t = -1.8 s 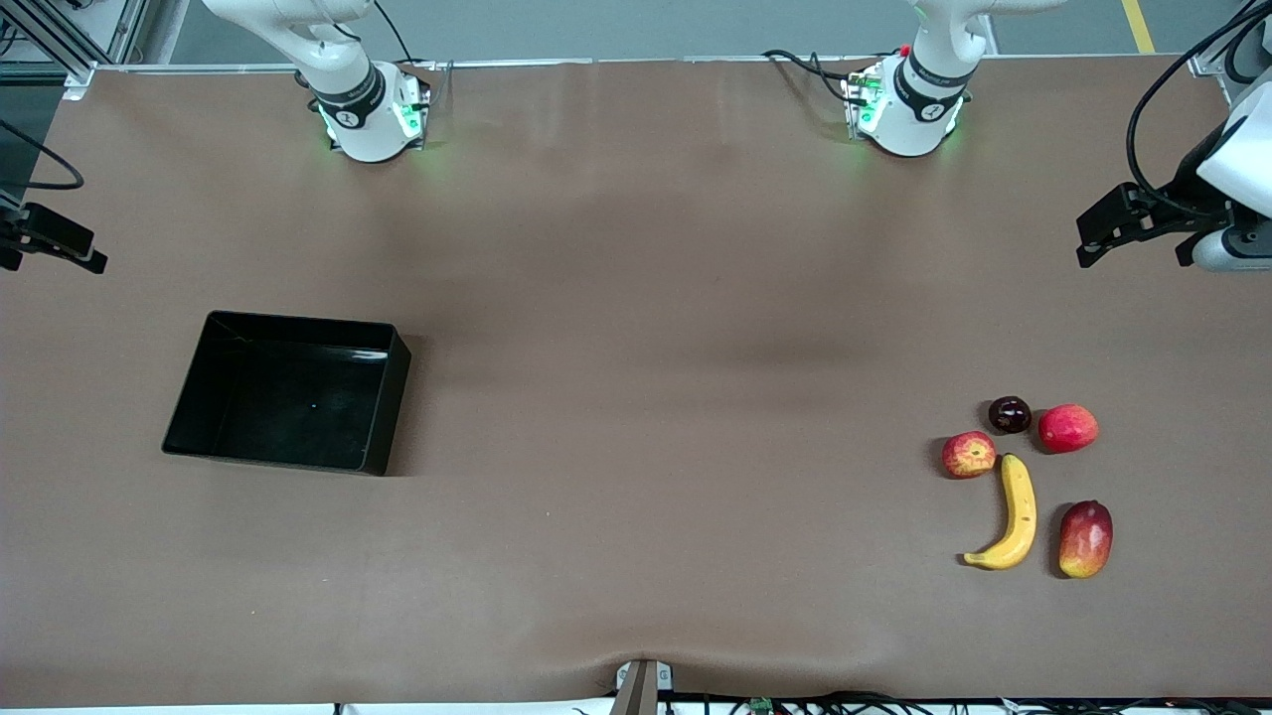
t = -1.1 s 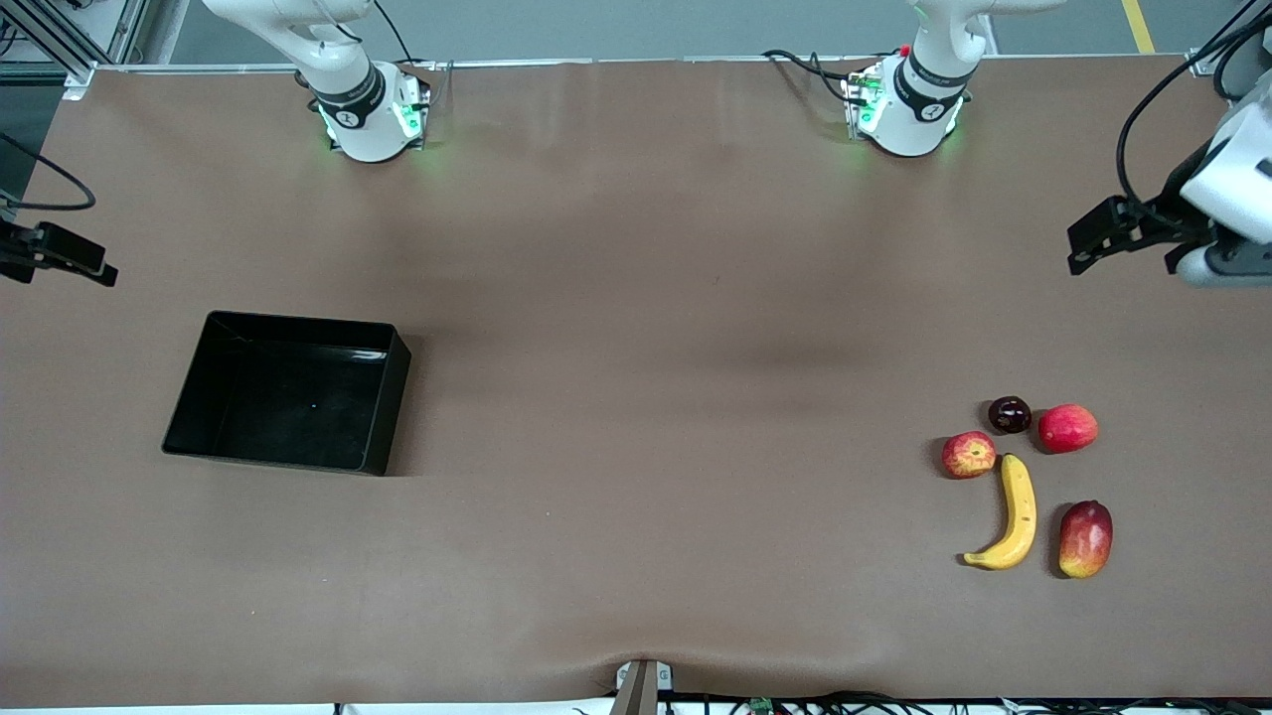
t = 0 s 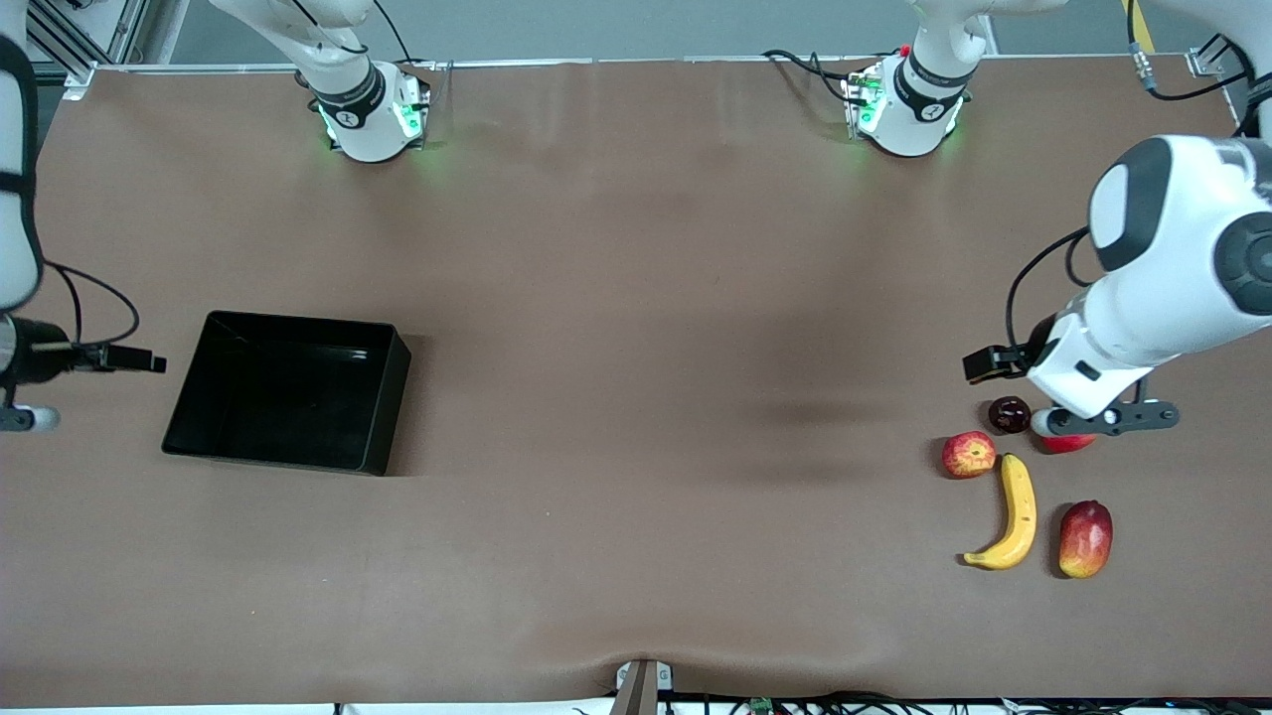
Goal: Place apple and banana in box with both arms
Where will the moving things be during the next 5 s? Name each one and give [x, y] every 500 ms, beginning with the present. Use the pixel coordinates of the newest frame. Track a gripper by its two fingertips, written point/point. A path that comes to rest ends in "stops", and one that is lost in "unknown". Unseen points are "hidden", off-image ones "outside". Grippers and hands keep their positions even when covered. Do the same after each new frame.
black box: [288, 391] [287, 387] [286, 383] [284, 379] [296, 378] [354, 396] [469, 397] [583, 397] [662, 397] [690, 395] [690, 395]
red-yellow apple: [968, 455] [968, 455] [968, 455] [968, 455] [968, 455] [964, 457] [974, 461] [974, 459] [927, 438] [869, 423] hidden
robot's left gripper: [973, 378]/[1043, 372] [954, 399]/[1017, 393] [953, 425]/[1014, 422] [951, 435]/[1009, 431] [945, 449]/[1002, 446] [937, 457]/[989, 454] [946, 464]/[986, 463] [971, 455]/[1018, 459] [907, 430]/[956, 438] [820, 406]/[868, 407] [726, 374]/[770, 375]
robot's right gripper: [106, 367]/[161, 367] [134, 395]/[185, 391] [176, 384]/[202, 382] [192, 383]/[195, 383] [199, 380]/[202, 380] [251, 394]/[254, 394] [365, 400]/[369, 400] [482, 400]/[485, 400] [572, 396]/[575, 396] [579, 401]/[593, 401] [486, 398]/[543, 399]

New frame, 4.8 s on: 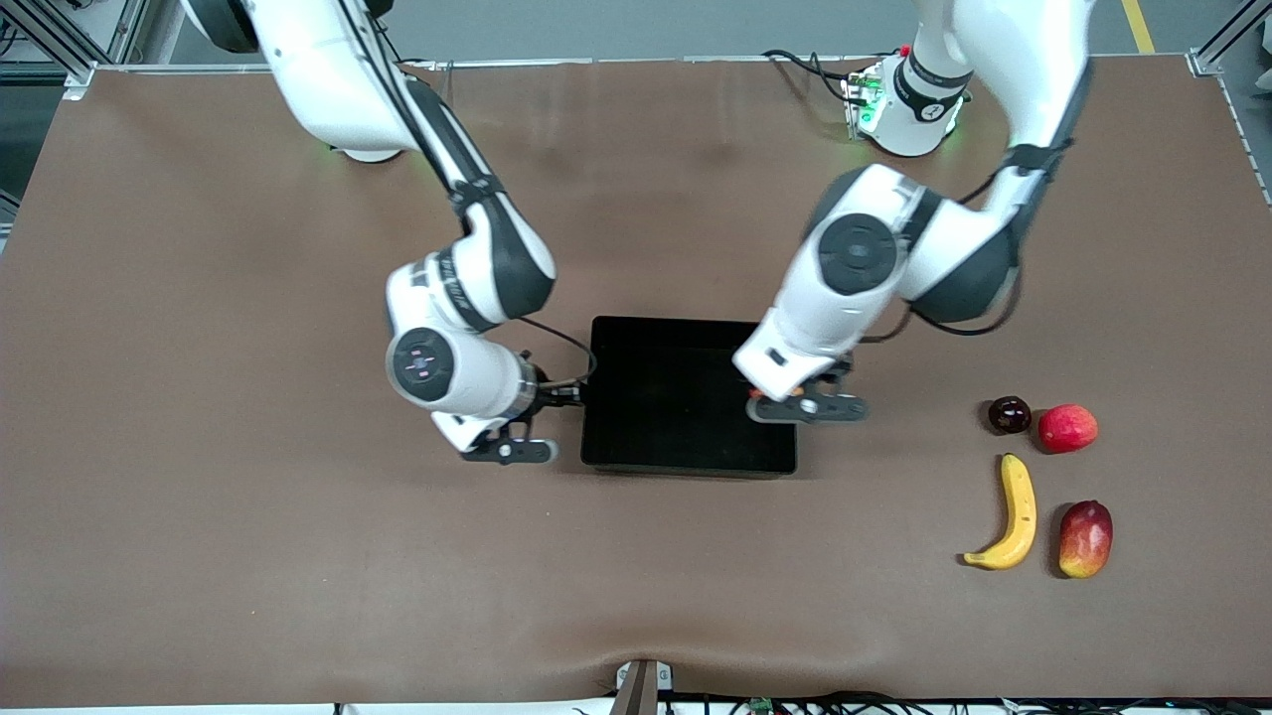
yellow banana: [1010, 514] [1010, 514] [1010, 514] [1010, 514] [1010, 514] [1010, 514] [1010, 514] [1009, 516] [1000, 517] [934, 496] [768, 428]
robot's left gripper: [753, 382]/[798, 383] [714, 383]/[755, 385] [712, 379]/[750, 380] [703, 373]/[751, 375] [788, 412]/[852, 404] [928, 459]/[992, 447] [996, 498]/[1059, 503] [998, 500]/[1051, 506] [1011, 511]/[1033, 513] [954, 487]/[978, 491] [764, 411]/[787, 409]
robot's right gripper: [537, 400]/[578, 399] [380, 412]/[442, 420] [233, 401]/[302, 409] [131, 350]/[207, 357] [124, 339]/[201, 346] [105, 333]/[183, 340] [61, 316]/[141, 319] [61, 274]/[142, 274] [12, 251]/[99, 253] stops

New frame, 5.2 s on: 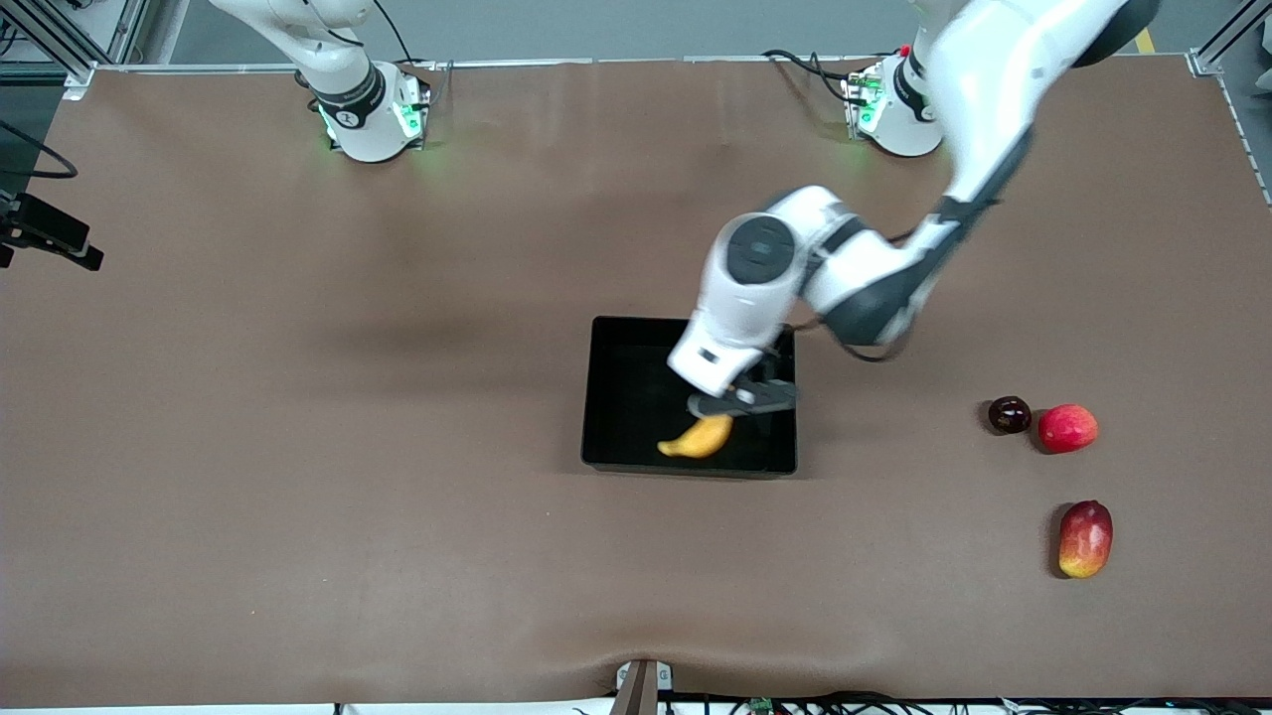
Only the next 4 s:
yellow banana: [706, 401] [677, 398] [648, 395] stops
robot's left gripper: [702, 382]/[724, 379] [650, 375]/[670, 372] [649, 382]/[668, 380] [654, 407]/[702, 397] [805, 427]/[876, 406] [960, 386]/[1039, 365] [1055, 296]/[1143, 285] [1091, 236]/[1181, 234] [1075, 231]/[1163, 231]

